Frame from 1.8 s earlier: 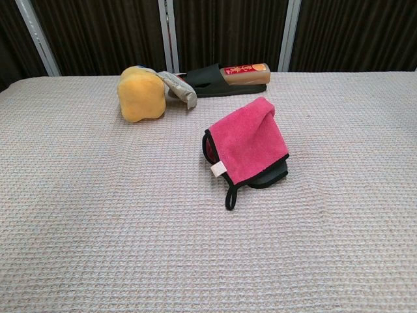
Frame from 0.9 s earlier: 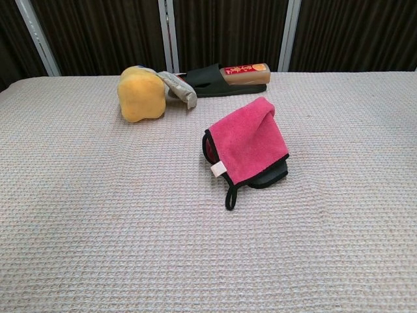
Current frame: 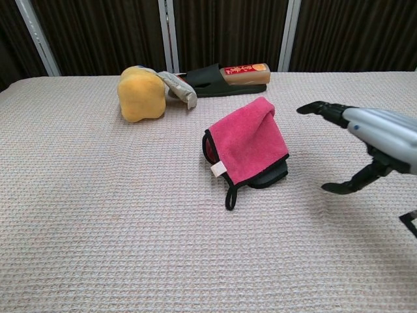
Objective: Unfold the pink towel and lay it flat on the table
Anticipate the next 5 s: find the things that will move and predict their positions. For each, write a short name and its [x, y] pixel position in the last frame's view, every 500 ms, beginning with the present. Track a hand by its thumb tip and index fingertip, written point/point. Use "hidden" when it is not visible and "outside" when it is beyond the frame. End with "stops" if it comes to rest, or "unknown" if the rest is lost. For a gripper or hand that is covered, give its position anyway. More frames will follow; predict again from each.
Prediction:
pink towel with black trim: [246, 145] [244, 143] [238, 140] [238, 137] [238, 137] [244, 145] stops
right robot hand: [322, 187]/[297, 111] [267, 192]/[248, 123] [250, 188]/[238, 121] [248, 164]/[239, 119] [247, 147]/[238, 120] [244, 172]/[232, 130] [241, 198]/[224, 128] [239, 197]/[225, 126] [235, 180]/[229, 115] [234, 160]/[238, 116] [238, 155]/[247, 137]

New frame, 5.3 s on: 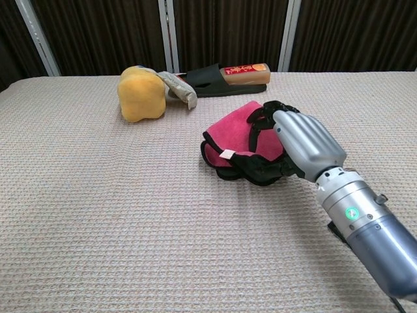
pink towel with black trim: [244, 143] [244, 142] [246, 121] [241, 91] [253, 68] [244, 49] [244, 36] [256, 32] [261, 35] [267, 33] [263, 34]
left robot hand: outside outside outside outside outside [11, 139]/[23, 58] [33, 138]/[46, 59] [101, 112]/[103, 35] [186, 84]/[177, 15] [225, 86]/[212, 30] [243, 89]/[232, 47]
right robot hand: [242, 160]/[252, 151] [242, 152]/[246, 141] [261, 86]/[261, 73] [269, 23]/[268, 12] outside outside outside outside outside outside outside

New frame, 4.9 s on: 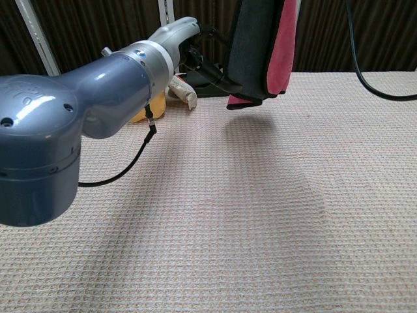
pink towel with black trim: [262, 34] [270, 35] [273, 38] [270, 36] [270, 36] [270, 41] [264, 47] [266, 45] [267, 52] [268, 55] [274, 57]
left robot hand: [242, 88]/[231, 45] [246, 91]/[237, 54] [251, 92]/[241, 57] [244, 86]/[235, 65] [233, 74]/[224, 64] [223, 54]/[214, 44] [207, 22]/[198, 10] outside [190, 10]/[185, 1] [196, 16]/[191, 5] [205, 22]/[199, 10]

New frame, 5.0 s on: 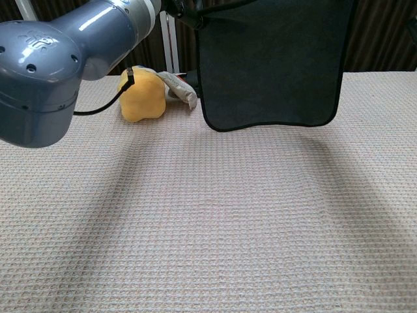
pink towel with black trim: [274, 57] [281, 83] [280, 123] [281, 140] [280, 155] [272, 168] [268, 175] [268, 181] [278, 193] stops
left robot hand: [205, 22]/[199, 10] [195, 68]/[190, 55] [190, 109]/[184, 96] [190, 134]/[183, 122] [182, 150]/[173, 140] [164, 168]/[154, 158] [162, 181]/[153, 171] [166, 194]/[157, 184] [156, 209]/[168, 163] [140, 209]/[158, 136] [147, 191]/[170, 130]
right robot hand: outside [367, 26]/[370, 9] [383, 83]/[382, 72] [391, 108]/[392, 97] [395, 135]/[397, 125] [387, 168]/[390, 158] [386, 188]/[387, 179] [388, 200]/[390, 190] [408, 203]/[369, 173] [414, 184]/[373, 128] outside

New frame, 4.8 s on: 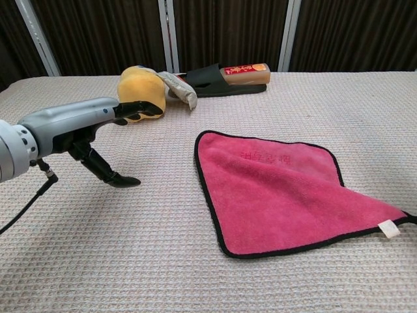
pink towel with black trim: [278, 194] [278, 194] [278, 194] [278, 194] [278, 194] [278, 194] [278, 193] [278, 192] [276, 193] [275, 198] [274, 203]
left robot hand: [140, 183]/[163, 113] [158, 203]/[181, 155] [192, 229]/[210, 191] [218, 252]/[230, 215] [225, 257]/[234, 224] [229, 254]/[233, 228] [231, 245]/[235, 227] [232, 233]/[235, 224] [222, 230]/[224, 222] [204, 232]/[208, 224] [191, 238]/[196, 229]

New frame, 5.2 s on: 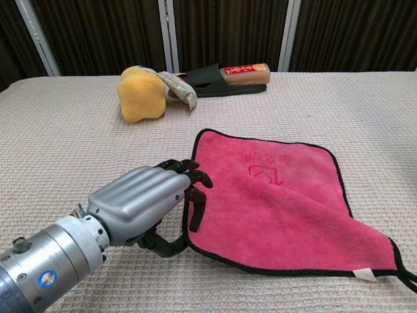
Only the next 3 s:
pink towel with black trim: [273, 204] [270, 208] [268, 211] [266, 214] stops
left robot hand: [187, 240]/[193, 231] [175, 243]/[182, 234] [169, 244]/[175, 235] [163, 251]/[169, 240] [146, 255]/[189, 185] [68, 188]/[103, 97] outside

